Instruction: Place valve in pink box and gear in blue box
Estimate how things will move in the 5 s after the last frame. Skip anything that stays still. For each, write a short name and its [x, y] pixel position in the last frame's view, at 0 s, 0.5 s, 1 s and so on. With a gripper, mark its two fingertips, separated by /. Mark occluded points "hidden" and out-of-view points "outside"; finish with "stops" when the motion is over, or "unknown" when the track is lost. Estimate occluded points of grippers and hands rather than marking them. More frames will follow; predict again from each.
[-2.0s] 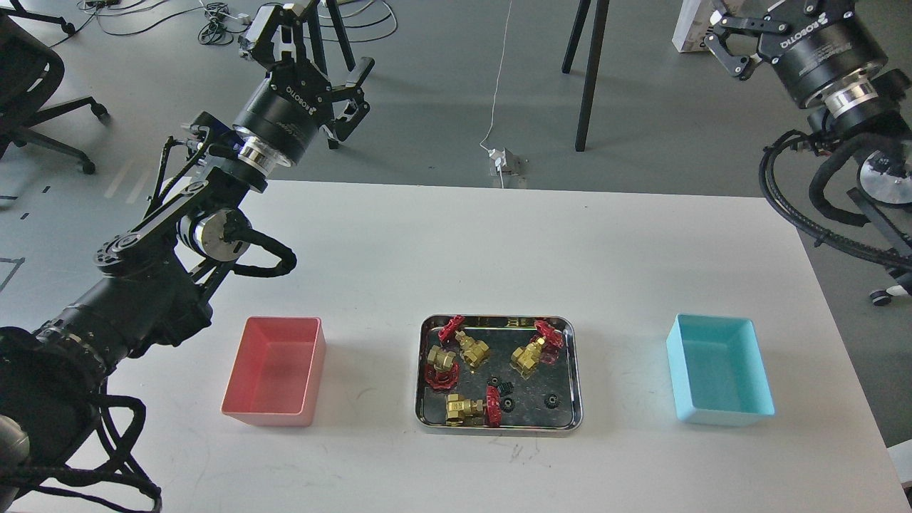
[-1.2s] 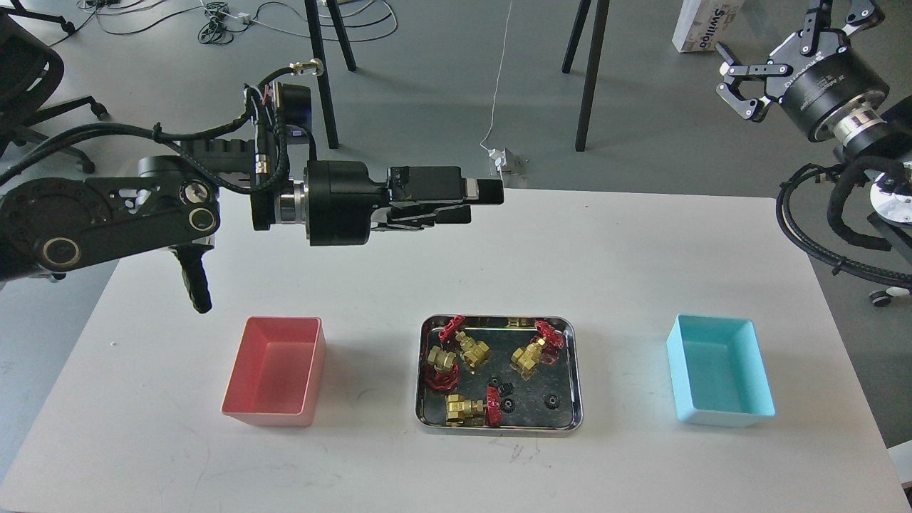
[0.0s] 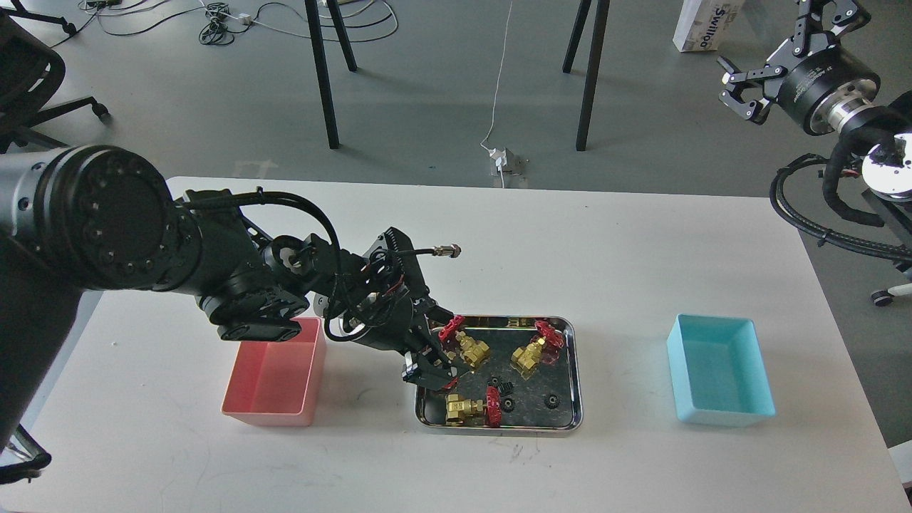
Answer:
brass valve with red handwheel: [442, 368] [442, 368] [443, 366] [442, 368] [442, 368] [440, 366] [442, 356] [428, 335] [352, 308] [286, 327] [268, 349]
robot's left gripper: [451, 369]/[435, 322] [447, 376]/[433, 334] [441, 389]/[430, 351] [439, 383]/[430, 353] [440, 375]/[433, 352] [436, 370]/[430, 353] [440, 360]/[435, 343] [427, 335]/[421, 319] [340, 307]/[331, 292] [280, 336]/[271, 321] [262, 354]/[253, 339]
robot's right gripper: outside/[723, 55] [780, 8]/[724, 71] [779, 24]/[724, 86] [777, 39]/[724, 99] [778, 45]/[725, 103] [777, 50]/[725, 108] [777, 55]/[725, 112] [776, 49]/[723, 107] outside outside/[674, 4] outside/[679, 24]

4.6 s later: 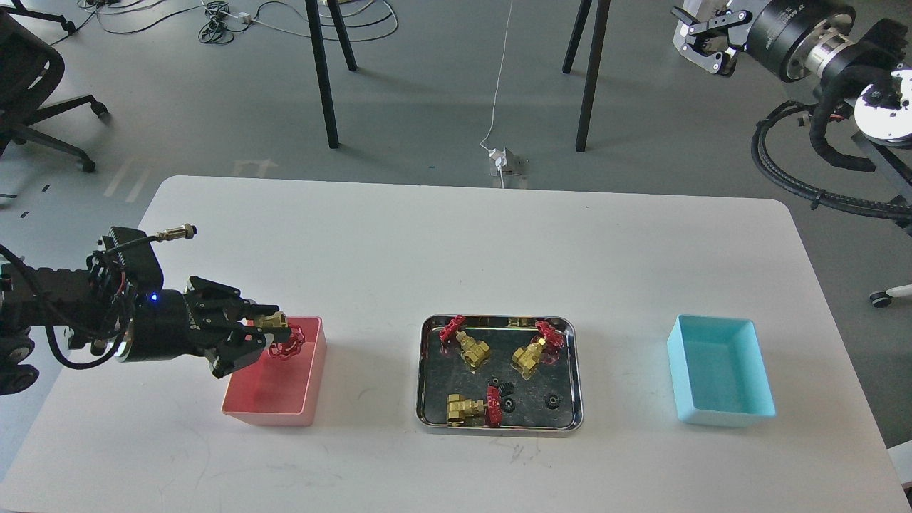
brass valve with red handwheel: [279, 333] [267, 350] [276, 362] [289, 369] [287, 385] [282, 400] stops
robot's left gripper: [278, 339]/[269, 324] [263, 356]/[254, 341] [277, 372]/[267, 355] [288, 373]/[267, 339] [330, 255]/[298, 234] outside/[425, 40] [420, 2]/[483, 68] [432, 27]/[492, 88] [435, 30]/[495, 91] [434, 39]/[494, 98] [433, 45]/[492, 103]
robot's right gripper: outside/[676, 7] outside/[679, 24] outside/[681, 39] outside/[682, 42] [701, 5]/[665, 76] [532, 221]/[574, 244] [530, 371]/[564, 341] [530, 395]/[549, 369] [532, 403]/[550, 377] [531, 412]/[549, 386] [529, 414]/[547, 388]

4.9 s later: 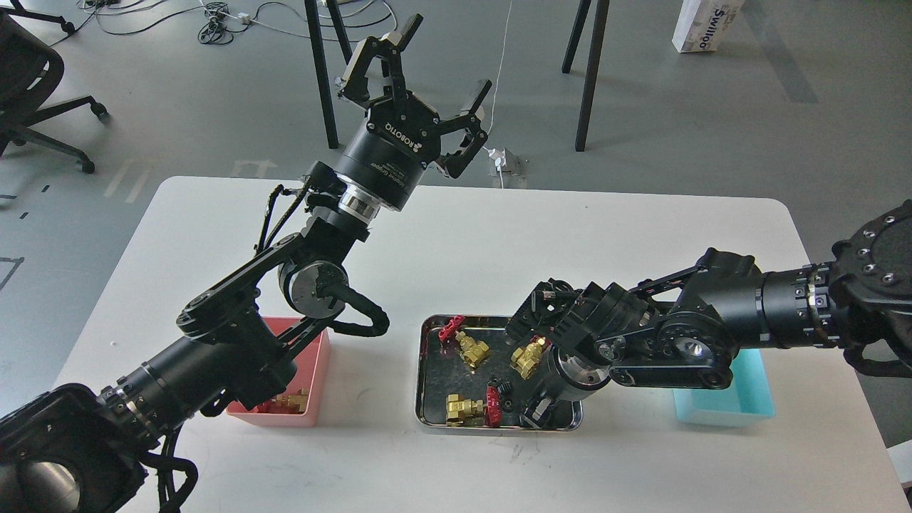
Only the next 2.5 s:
small black gear: hidden hidden hidden [549, 361] [605, 318] [714, 339]
robot's left gripper: [433, 45]/[492, 103] [435, 51]/[494, 109] [436, 55]/[495, 112] [440, 58]/[498, 115] [447, 60]/[504, 117] [448, 66]/[506, 122]
robot's right gripper: [527, 413]/[545, 387] [533, 413]/[548, 390] [537, 408]/[544, 398] [541, 392]/[547, 384] [644, 255]/[653, 252] [720, 333]/[745, 330]

